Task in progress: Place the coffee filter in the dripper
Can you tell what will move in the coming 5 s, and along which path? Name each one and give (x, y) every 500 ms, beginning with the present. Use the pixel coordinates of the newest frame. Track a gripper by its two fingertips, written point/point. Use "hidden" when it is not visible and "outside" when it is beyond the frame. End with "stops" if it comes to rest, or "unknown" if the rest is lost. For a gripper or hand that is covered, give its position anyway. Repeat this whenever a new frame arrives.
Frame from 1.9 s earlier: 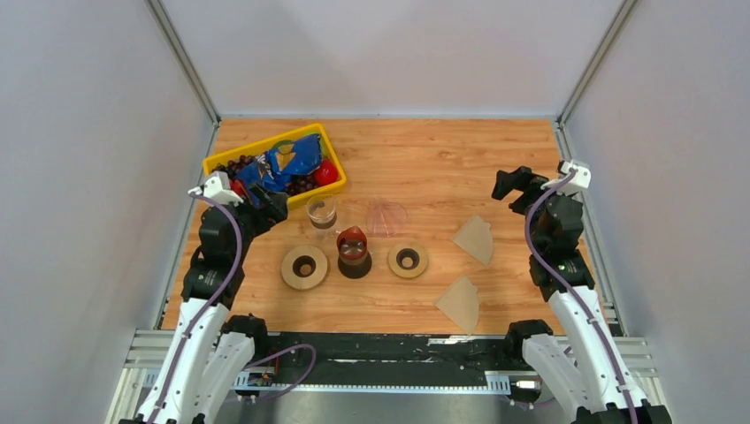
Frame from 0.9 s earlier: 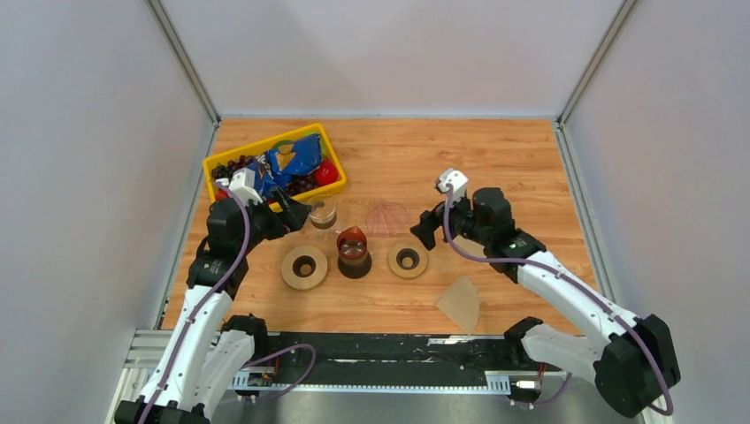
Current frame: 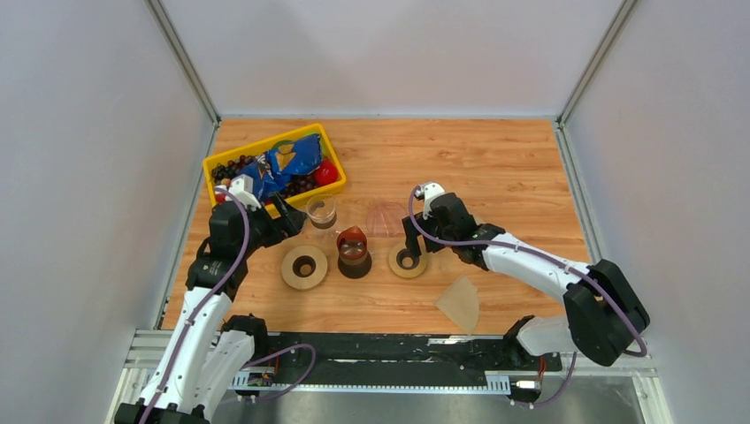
wooden ring holder: (408, 260) (408, 260) (406, 262) (393, 236) (367, 209) (336, 204) (319, 204) stops
robot's right gripper: (407, 244)/(432, 232) (411, 255)/(428, 250) (411, 259)/(420, 256) (400, 236)/(409, 233) (373, 200)/(383, 197) (343, 202)/(353, 198) (326, 199)/(336, 196) (324, 200)/(338, 194) (317, 197)/(344, 180) (381, 183)/(410, 159) (421, 210)/(433, 175)

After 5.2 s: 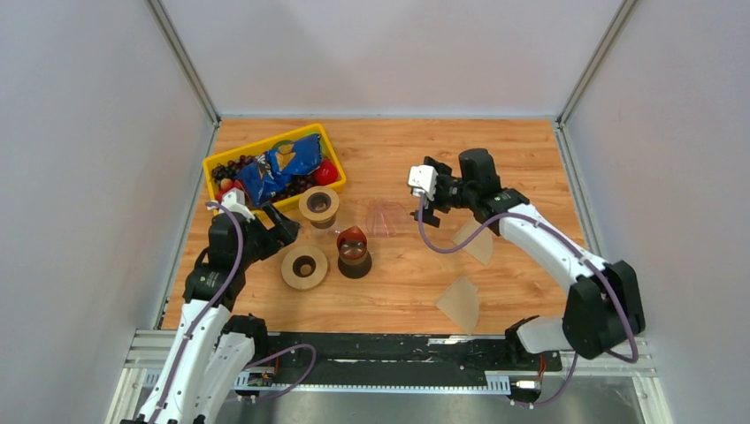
clear pink dripper: (387, 218) (387, 218) (386, 217) (386, 211) (386, 199) (396, 198) (379, 189) (341, 182) (318, 184) (311, 191) (311, 191)
robot's left gripper: (272, 239)/(297, 224) (262, 247)/(288, 228) (256, 249)/(282, 228) (251, 248)/(277, 227) (244, 242)/(270, 219) (259, 230)/(283, 211) (283, 228)/(307, 213) (278, 210)/(303, 195) (268, 210)/(294, 195) (263, 206)/(289, 190) (270, 199)/(297, 183)
robot's right gripper: (411, 212)/(418, 177) (393, 216)/(393, 184) (385, 221)/(384, 196) (382, 202)/(382, 199) (389, 182)/(389, 181) (408, 183)/(409, 182) (392, 173)/(393, 173) (348, 169)/(349, 169) (329, 176)/(330, 176) (322, 185)/(323, 185) (322, 183)/(323, 182)

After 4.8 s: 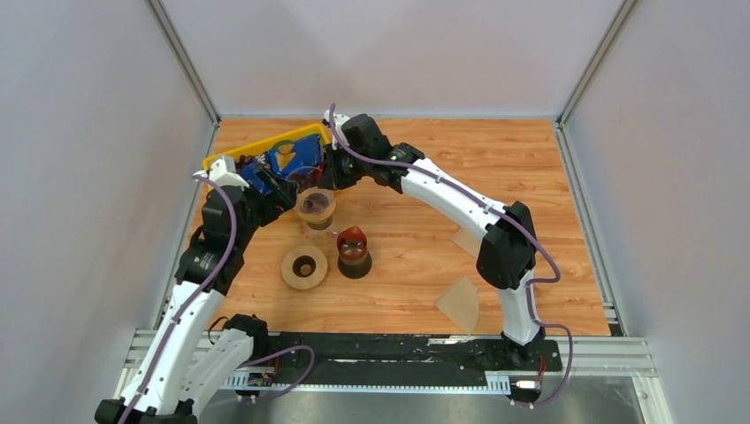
robot's left gripper: (268, 199)/(295, 183) (271, 199)/(297, 183) (269, 202)/(296, 186) (275, 204)/(304, 189) (282, 207)/(310, 193) (283, 192)/(311, 179) (292, 192)/(311, 183) (303, 187)/(307, 185) (308, 191)/(308, 191) stops

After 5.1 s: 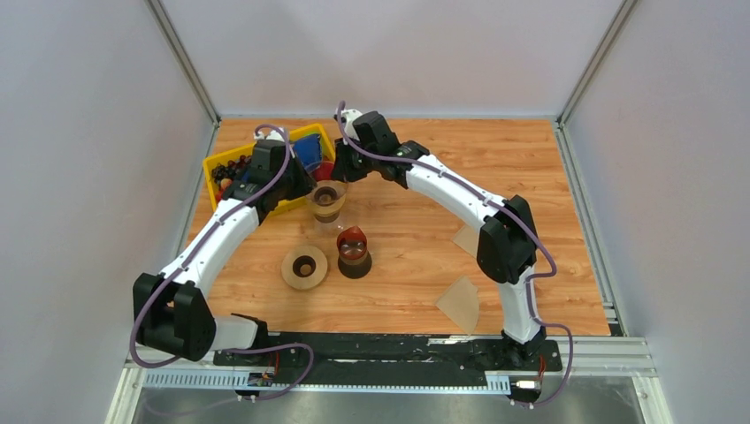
brown paper coffee filter: (475, 239) (475, 239) (475, 239) hidden (475, 239) (475, 239) (475, 239) (475, 239) (475, 239) (465, 233) (460, 232)
robot's left gripper: (313, 190)/(313, 189) (313, 187)/(314, 186) (309, 187)/(316, 184) (298, 193)/(318, 184) (282, 172)/(312, 159) (255, 191)/(286, 177) (258, 253)/(288, 240) (266, 258)/(294, 245) (268, 258)/(297, 245) (268, 258)/(297, 244) (274, 254)/(302, 243)
robot's right gripper: (335, 183)/(336, 183) (335, 176)/(336, 176) (333, 178)/(336, 177) (328, 185)/(339, 180) (316, 168)/(345, 156) (421, 145)/(456, 142) (483, 208)/(516, 220) (480, 228)/(505, 238) (474, 236)/(494, 243) (467, 230)/(477, 233) (466, 230)/(467, 230)

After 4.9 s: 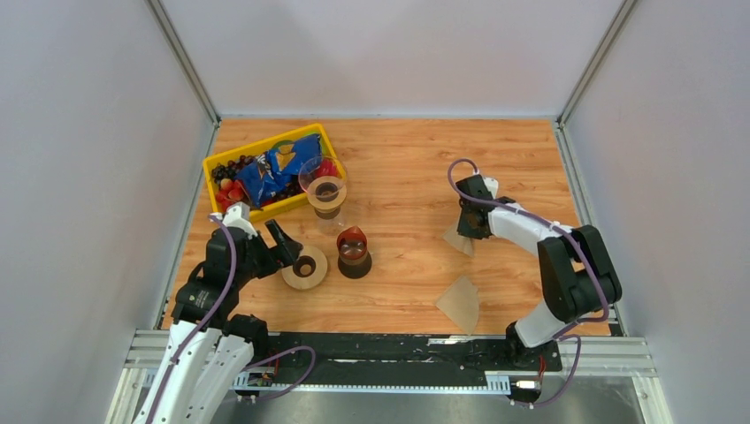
brown paper coffee filter: (462, 234) (448, 216) (417, 213) (413, 208) (413, 208) (413, 210) (412, 223) stops
robot's left gripper: (272, 256)/(301, 245) (307, 213)/(328, 208) (373, 208)/(389, 212) (410, 208)/(415, 211) (416, 212)/(416, 212) (407, 220)/(407, 220) (402, 230)/(402, 230) stops
robot's right gripper: (466, 233)/(469, 233) (449, 213)/(449, 213) (424, 212)/(425, 212) (421, 208)/(421, 207) (419, 206)/(423, 204) (435, 199)/(461, 194) (435, 216)/(462, 205) (428, 230)/(449, 213) (428, 234)/(447, 215) (431, 216)/(455, 200) (429, 210)/(453, 194)

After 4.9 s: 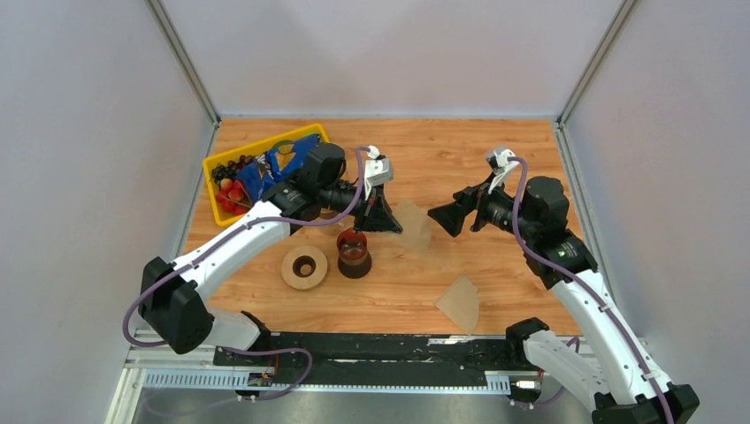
robot's right gripper: (429, 210)/(453, 195) (425, 213)/(446, 197) (423, 218)/(441, 201) (410, 226)/(427, 208) (396, 236)/(411, 218) (403, 227)/(404, 226) (412, 221)/(423, 212) (433, 216)/(463, 198) (425, 218)/(455, 200) (420, 219)/(448, 198) (418, 222)/(444, 200)

